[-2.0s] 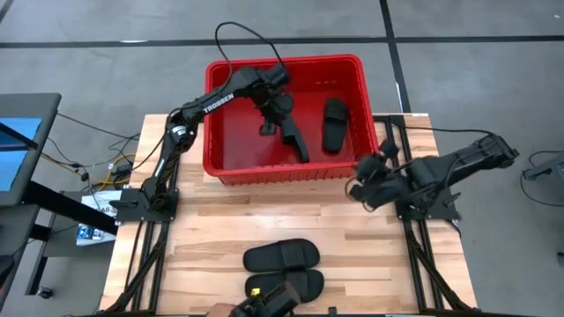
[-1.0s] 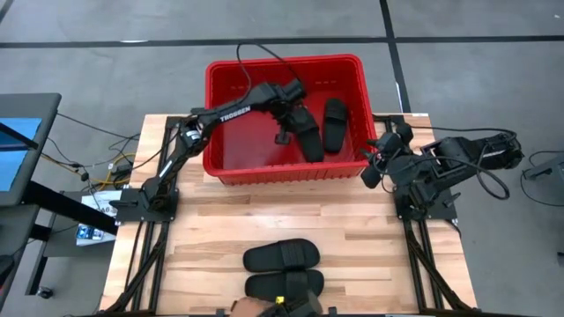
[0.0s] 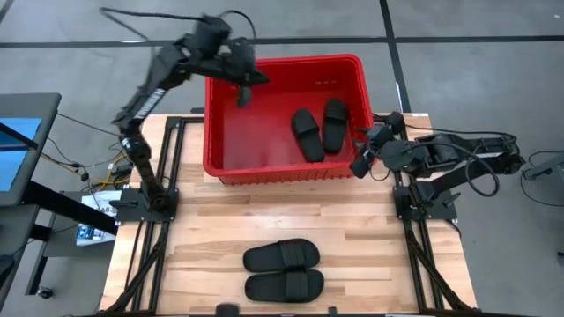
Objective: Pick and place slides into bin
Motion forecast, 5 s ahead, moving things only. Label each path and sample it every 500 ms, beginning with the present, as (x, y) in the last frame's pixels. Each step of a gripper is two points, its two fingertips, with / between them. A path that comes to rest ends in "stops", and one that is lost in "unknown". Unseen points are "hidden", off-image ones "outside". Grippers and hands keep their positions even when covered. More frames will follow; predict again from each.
robot's left gripper: (270, 80)/(270, 80) (247, 78)/(247, 78) (217, 106)/(217, 106) (225, 161)/(225, 161) (226, 203)/(226, 203) (223, 235)/(223, 235) (223, 259)/(223, 259) (222, 266)/(222, 266) (234, 259)/(234, 259) (240, 239)/(239, 241) (241, 251)/(236, 254)
robot's right gripper: (349, 136)/(355, 130) (340, 133)/(345, 126) (342, 133)/(347, 125) (339, 167)/(340, 158) (350, 217)/(351, 208) (350, 244)/(352, 236) (348, 249)/(351, 242) stops

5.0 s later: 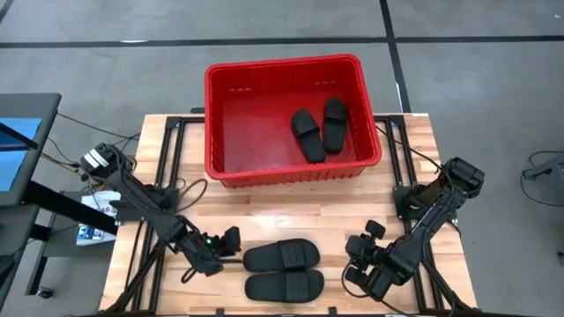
black slide sandal: (282, 255) (282, 255) (282, 255) (282, 252) (281, 248) (279, 237) (279, 226) (269, 180) (245, 123) (243, 127) (241, 128)
robot's left gripper: (241, 251)/(236, 254) (241, 258)/(236, 259) (247, 257)/(241, 258) (250, 260)/(244, 261) (247, 258)/(247, 258) (246, 250)/(246, 250) (245, 255)/(245, 255) (240, 212)/(240, 212) (234, 155)/(234, 155) (236, 144)/(236, 144) (239, 146)/(239, 146)

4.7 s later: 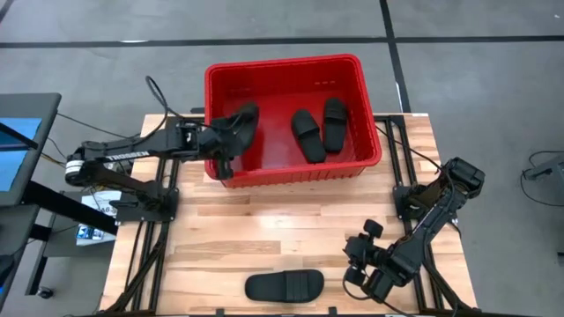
robot's left gripper: (239, 147)/(239, 147) (239, 146)/(239, 146) (237, 144)/(237, 144) (240, 148)/(240, 148) (241, 152)/(241, 152) (241, 149)/(241, 155) (240, 149)/(240, 157) (240, 135)/(240, 143) (234, 136)/(232, 145) (231, 179)/(226, 187) (218, 210)/(211, 215)

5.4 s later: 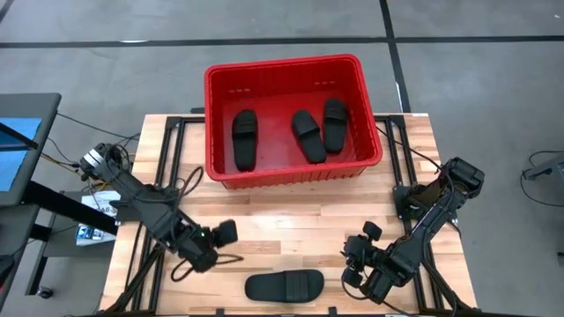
black slide sandal: (285, 286) (285, 286) (285, 286) (285, 286) (285, 286) (285, 286) (286, 283) (288, 275) (282, 254) (283, 220) (284, 187)
robot's left gripper: (226, 241)/(219, 244) (238, 266)/(231, 267) (242, 278)/(235, 278) (248, 286)/(241, 285) (249, 284)/(241, 284) (252, 288)/(245, 288) (251, 286)/(249, 286) (253, 281)/(253, 281) (250, 270)/(250, 270) (249, 261)/(249, 261) (254, 224)/(254, 224)
robot's right gripper: (341, 252)/(344, 244) (341, 252)/(344, 244) (341, 252)/(344, 245) (341, 255)/(343, 247) (341, 258)/(344, 251) (341, 262)/(344, 254) (341, 262)/(343, 254) (341, 263)/(344, 255) (346, 267)/(348, 260) (347, 267)/(349, 259) (349, 263)/(351, 255)

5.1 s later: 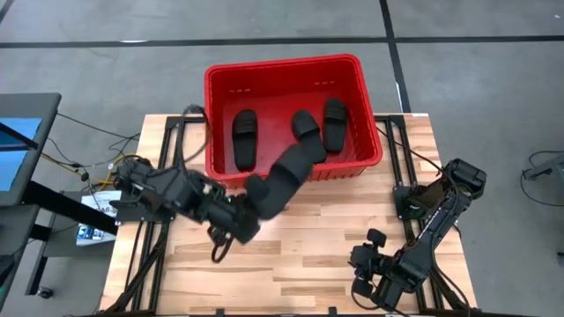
black slide sandal: (284, 180) (263, 123) (262, 117) (264, 119) (266, 121) stops
robot's left gripper: (257, 214)/(257, 214) (255, 147)/(255, 147) (261, 132)/(261, 132) (264, 135)/(264, 135) (264, 135)/(264, 135) (266, 137)/(266, 137) stops

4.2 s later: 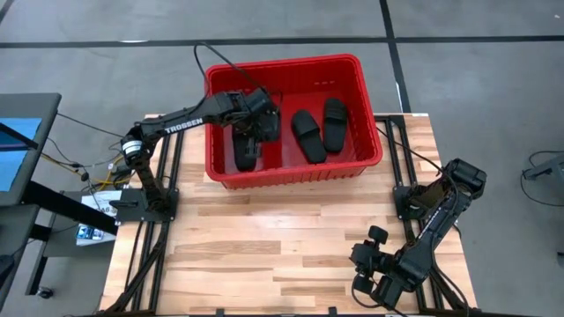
black slide sandal: (268, 122) (268, 122) (268, 122) (268, 122) (268, 127) (267, 132) (268, 137) stops
robot's left gripper: (268, 137)/(268, 137) (268, 138)/(268, 138) (268, 138)/(268, 138) (268, 138)/(268, 138) (270, 140)/(270, 140) (266, 148)/(266, 149) (267, 146)/(267, 152) (261, 145)/(261, 152) (257, 133)/(257, 141) (236, 116)/(236, 127) (228, 157)/(227, 168)
robot's right gripper: (350, 257)/(353, 250) (350, 258)/(353, 250) (350, 257)/(353, 250) (350, 258)/(353, 250) (350, 257)/(353, 250) (351, 257)/(353, 249) (351, 257)/(353, 249) (351, 257)/(353, 249) (349, 253)/(351, 245) (344, 255)/(346, 248) (322, 281)/(321, 272)

